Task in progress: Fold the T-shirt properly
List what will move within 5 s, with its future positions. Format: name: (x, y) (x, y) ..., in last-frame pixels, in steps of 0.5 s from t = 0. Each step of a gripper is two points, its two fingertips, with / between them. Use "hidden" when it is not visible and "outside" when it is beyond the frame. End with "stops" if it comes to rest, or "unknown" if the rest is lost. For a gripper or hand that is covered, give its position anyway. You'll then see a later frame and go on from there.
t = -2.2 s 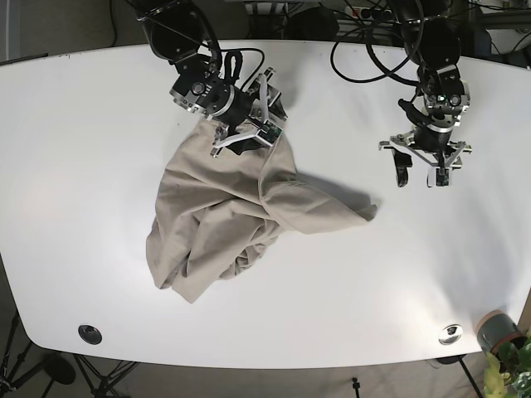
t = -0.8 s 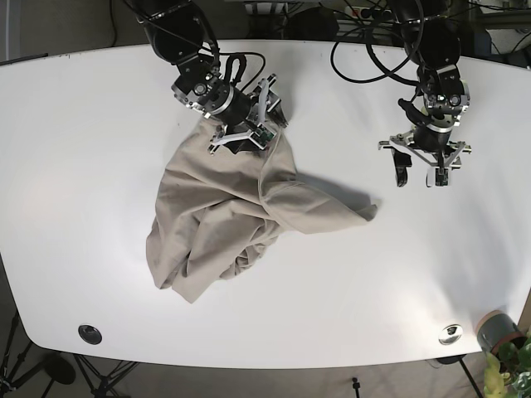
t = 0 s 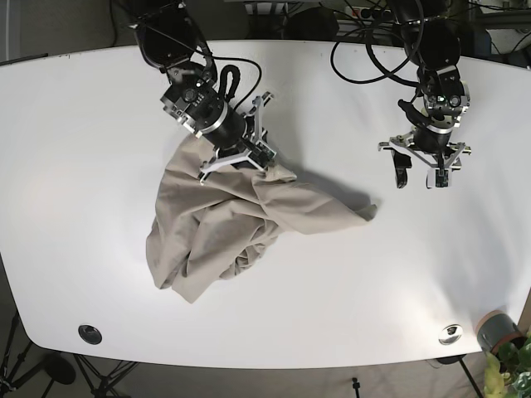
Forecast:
beige T-shirt: (236, 211) (250, 244) (251, 278) (252, 297) (259, 305) (258, 303) (257, 303) (257, 303) (263, 302) (278, 296) (292, 290)
robot's left gripper: (429, 188)/(404, 188) (415, 197)/(389, 195) (378, 202)/(352, 195) (343, 200)/(316, 189) (318, 213)/(292, 202) (291, 218)/(268, 206) (292, 220)/(268, 210) (289, 228)/(266, 219) (282, 225)/(280, 225) (346, 227)/(345, 227) (434, 260)/(433, 260)
robot's right gripper: (264, 174)/(262, 176) (259, 286)/(257, 288) (263, 392)/(261, 395) outside outside outside outside outside outside outside outside

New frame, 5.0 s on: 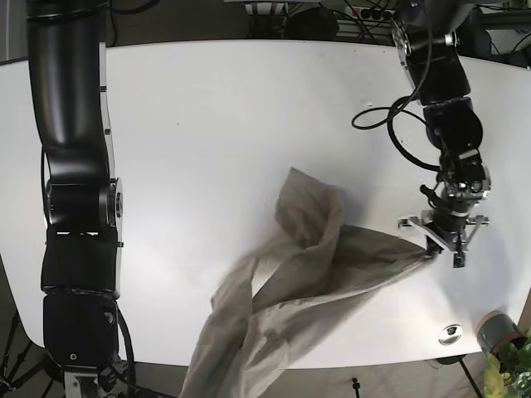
beige T-shirt: (292, 290) (295, 308) (297, 325) (296, 320) (291, 282) (285, 244) (284, 214) (287, 197) (286, 191) (282, 192) (278, 192)
robot's left gripper: (434, 260)/(433, 260) (488, 323)/(487, 323) (529, 359)/(528, 359) (525, 330)/(524, 330) (510, 282)/(509, 282) (494, 201)/(493, 201) (492, 145)/(491, 145) (496, 119)/(495, 119) (496, 134)/(495, 133) (483, 187)/(482, 186) (468, 201)/(467, 201)
robot's right gripper: outside outside outside outside (87, 316)/(85, 317) (90, 224)/(88, 224) (105, 162)/(103, 162) (112, 131)/(110, 131) (113, 125)/(111, 125) (113, 120)/(111, 120) (110, 128)/(108, 128)

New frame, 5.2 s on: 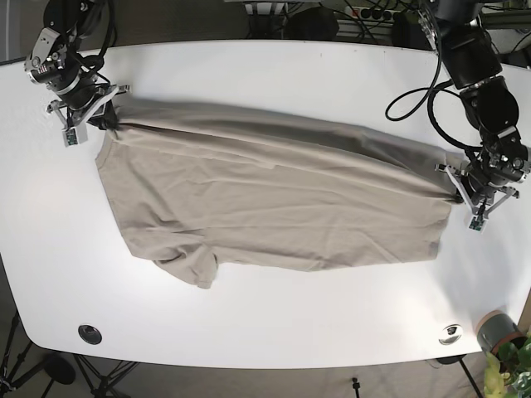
beige T-shirt: (276, 192) (271, 192) (267, 192) (267, 192) (267, 192) (266, 187) (275, 158) (286, 140) (287, 137) stops
robot's left gripper: (461, 202)/(459, 201) (484, 210)/(460, 205) (477, 188)/(453, 181) (458, 184)/(434, 176) (451, 174)/(429, 168) (443, 154)/(440, 153) (467, 112)/(464, 111) (484, 88)/(480, 88) (509, 119)/(489, 116) (470, 130)/(452, 125) (461, 116)/(443, 112)
robot's right gripper: (111, 127)/(109, 128) (107, 131)/(105, 132) (109, 135)/(80, 133) (102, 135)/(73, 130) (109, 125)/(85, 119) (98, 120)/(95, 119) (97, 98)/(94, 98) (110, 84)/(104, 84) (115, 109)/(84, 111) (173, 112)/(143, 123) (200, 106)/(171, 121)

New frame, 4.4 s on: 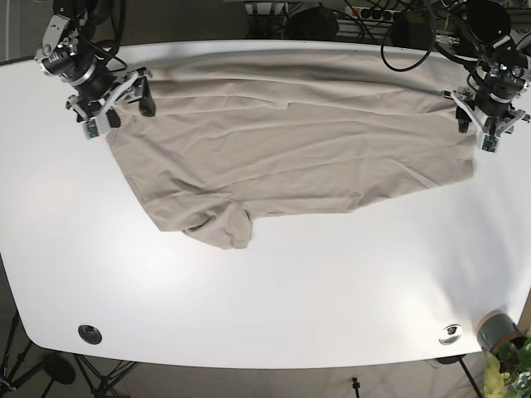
robot's left gripper: (478, 132)/(459, 128) (463, 121)/(445, 117) (460, 114)/(443, 111) (460, 114)/(443, 111) (460, 114)/(443, 111) (459, 114)/(441, 110) (458, 114)/(441, 110) (458, 114)/(441, 110) (459, 114)/(442, 111) (464, 122)/(447, 119) (483, 148)/(465, 145)
robot's right gripper: (157, 114)/(126, 123) (199, 103)/(170, 118) (198, 111)/(169, 127) (192, 107)/(177, 115) (186, 109)/(184, 110) (184, 110)/(182, 111) (166, 133)/(164, 134) (165, 145)/(163, 146) (155, 159)/(153, 160) (149, 155)/(122, 162) (143, 125)/(116, 131)

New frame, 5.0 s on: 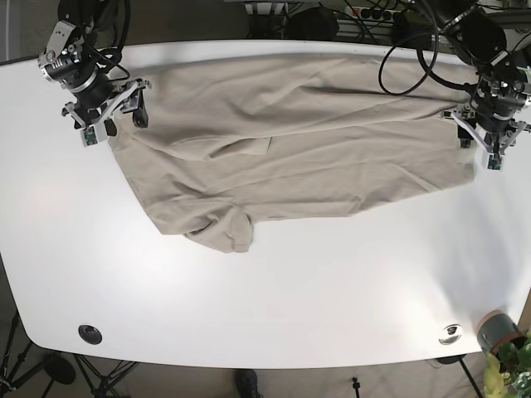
beige T-shirt: (289, 140) (289, 140) (289, 140) (294, 134) stops
robot's left gripper: (483, 148)/(465, 145) (477, 131)/(459, 129) (468, 111)/(451, 109) (474, 103)/(458, 101) (498, 141)/(481, 141) (503, 161)/(485, 161) (496, 157)/(478, 157) (496, 156)/(478, 155) (489, 179)/(470, 180) (500, 177)/(472, 185) (481, 171)/(457, 176)
robot's right gripper: (143, 125)/(116, 131) (146, 120)/(120, 125) (147, 118)/(123, 121) (146, 106)/(122, 110) (140, 148)/(114, 154) (149, 198)/(123, 204) (167, 225)/(144, 226) (186, 213)/(164, 217) (176, 213)/(172, 213) stops

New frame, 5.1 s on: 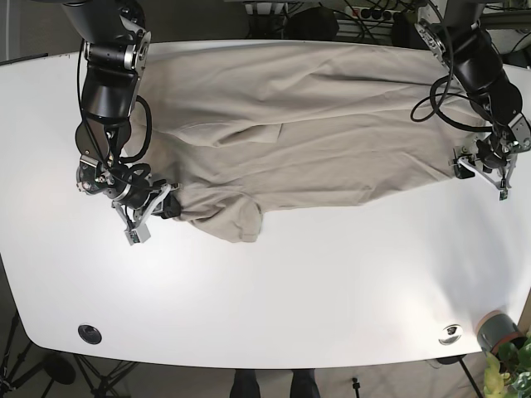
beige T-shirt: (296, 130) (297, 131) (300, 136) (300, 136) (300, 136) (300, 137) (300, 137) (300, 139) (301, 130) (301, 116) (299, 105)
robot's left gripper: (480, 172)/(459, 175) (471, 178)/(470, 178) (471, 193)/(470, 193) (469, 185)/(468, 185) (468, 181)/(467, 181) (468, 181)/(467, 181) (480, 182)/(479, 182) (486, 186)/(485, 186) (489, 172)/(488, 172) (484, 146)/(483, 146) (490, 128)/(471, 126)
robot's right gripper: (176, 212)/(173, 213) (170, 222)/(170, 223) (164, 230)/(163, 231) (182, 219)/(160, 223) (207, 211)/(185, 218) (199, 212)/(196, 213) (195, 222)/(193, 222) (186, 226)/(184, 228) (176, 195)/(174, 196) (172, 150)/(169, 151) (189, 114)/(161, 128)

